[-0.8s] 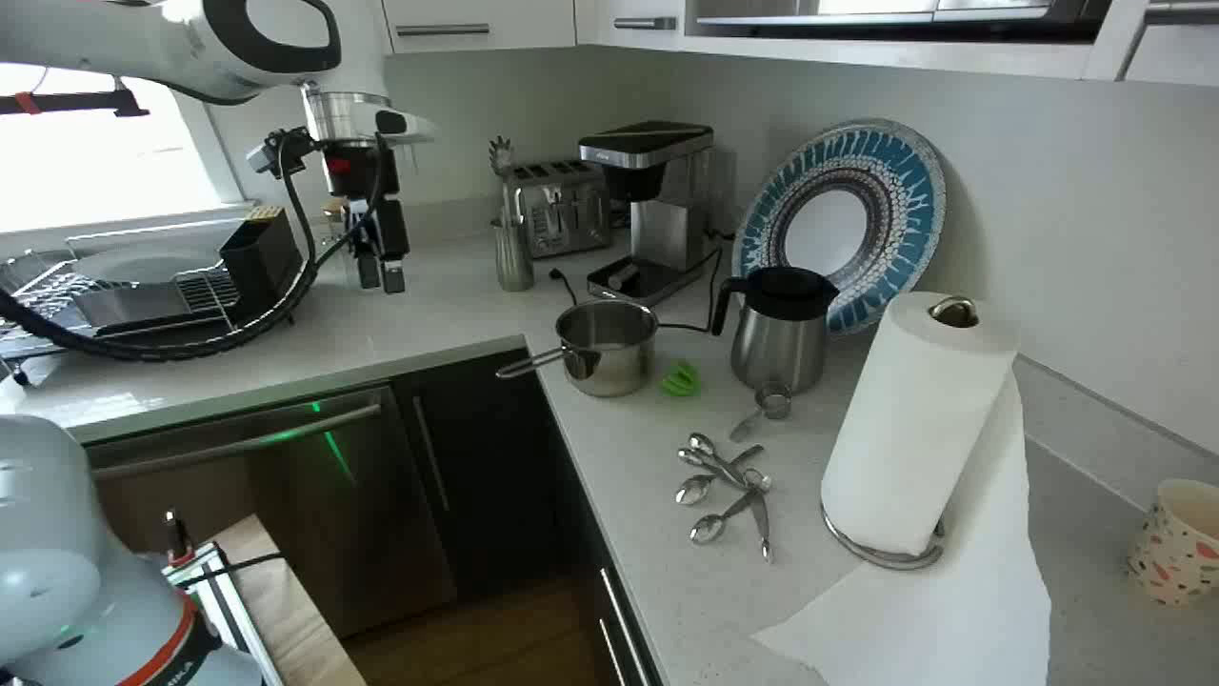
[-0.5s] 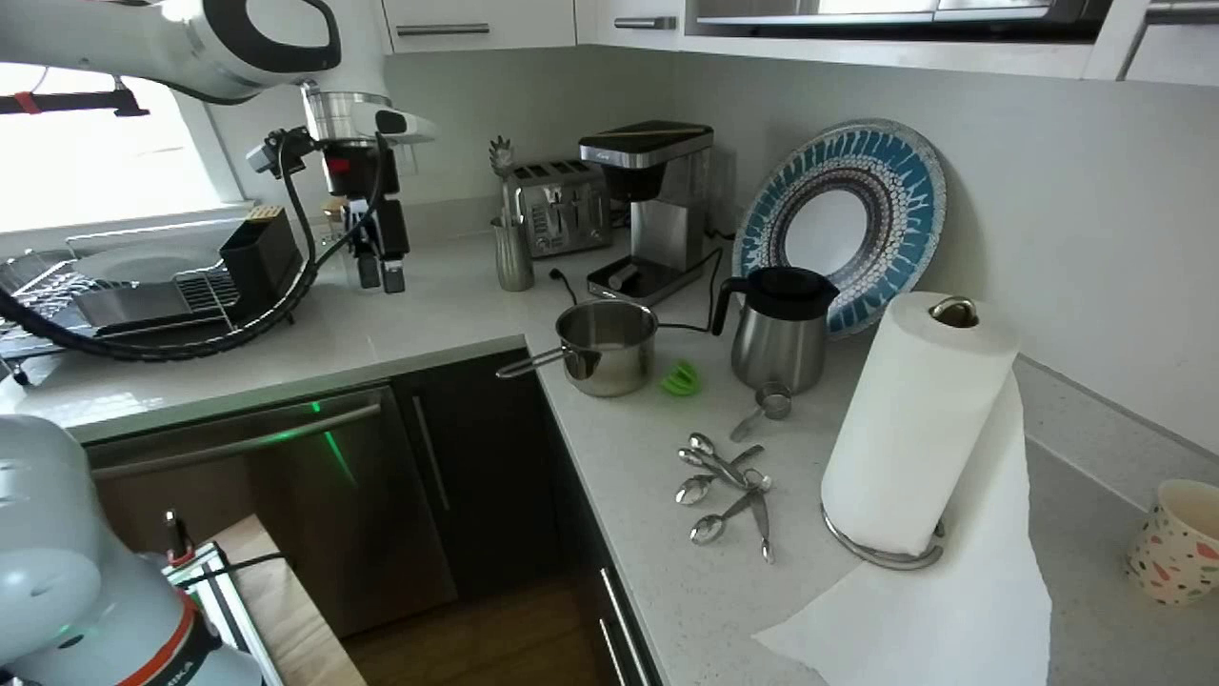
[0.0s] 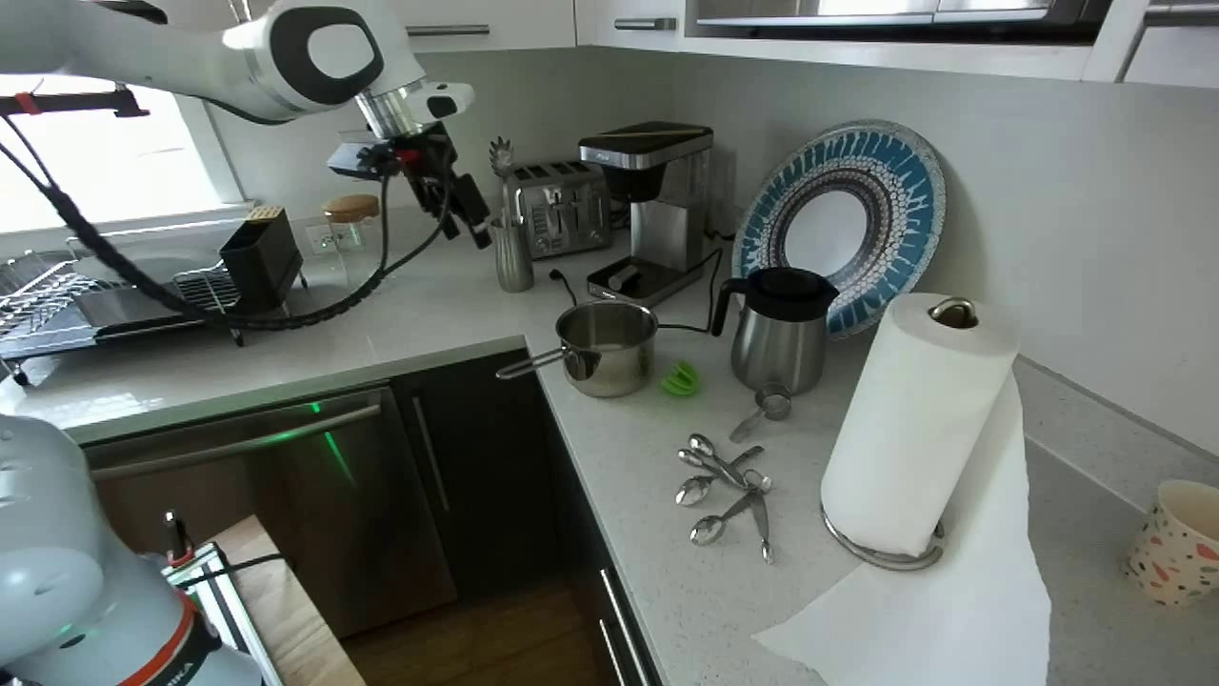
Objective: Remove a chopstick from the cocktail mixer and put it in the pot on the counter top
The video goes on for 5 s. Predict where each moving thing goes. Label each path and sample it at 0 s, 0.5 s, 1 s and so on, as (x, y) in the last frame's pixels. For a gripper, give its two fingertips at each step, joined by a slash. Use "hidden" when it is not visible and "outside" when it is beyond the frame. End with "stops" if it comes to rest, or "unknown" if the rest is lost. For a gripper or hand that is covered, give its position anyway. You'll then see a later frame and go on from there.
wooden chopstick: (509, 231) (509, 231) (509, 231) (509, 231) (509, 231) (509, 231) (509, 231) (510, 226) (508, 206) (506, 187) (503, 189)
gripper: (487, 245)/(458, 238) (498, 192)/(461, 185) (485, 196)/(444, 190) (501, 217)/(460, 212) (520, 223)/(483, 221) (518, 211)/(488, 210) (511, 216)/(487, 214) (505, 218)/(501, 218) (509, 201)/(505, 201) (509, 156)/(505, 157) (491, 93)/(486, 93)

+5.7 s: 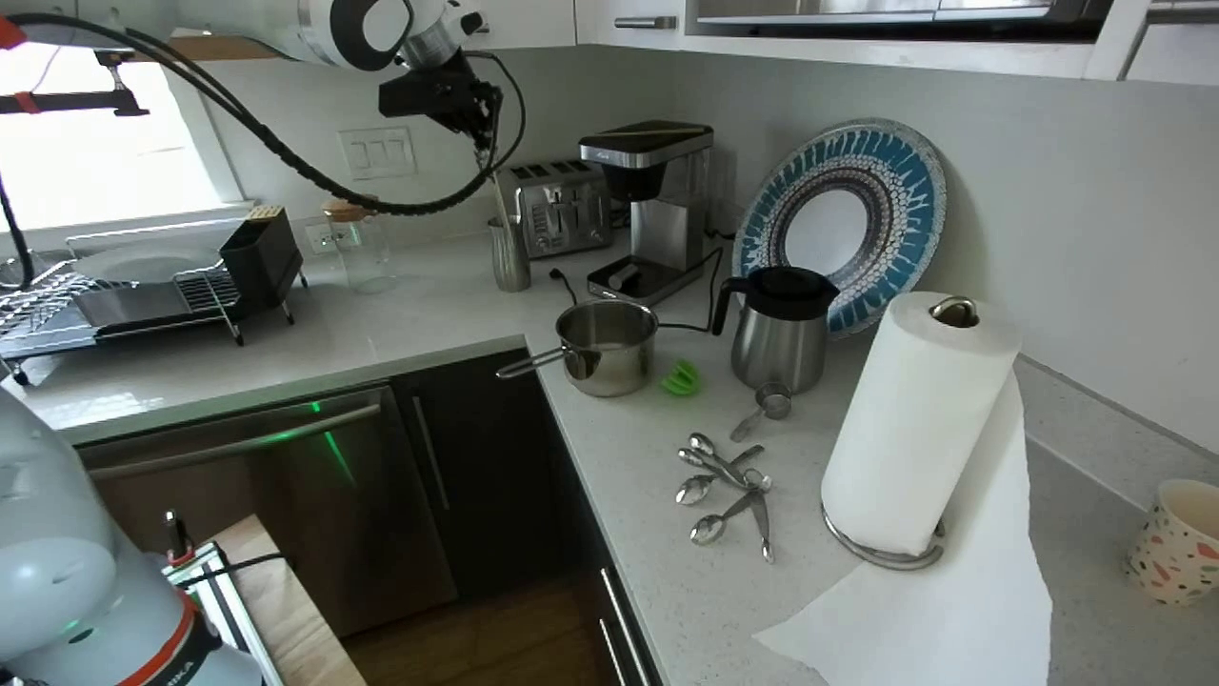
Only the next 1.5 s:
wooden chopstick: (499, 192) (532, 216) (571, 259) (596, 298)
gripper: (491, 147)/(487, 147) (523, 168)/(519, 168) (561, 199)/(558, 201) (584, 247)/(580, 248)

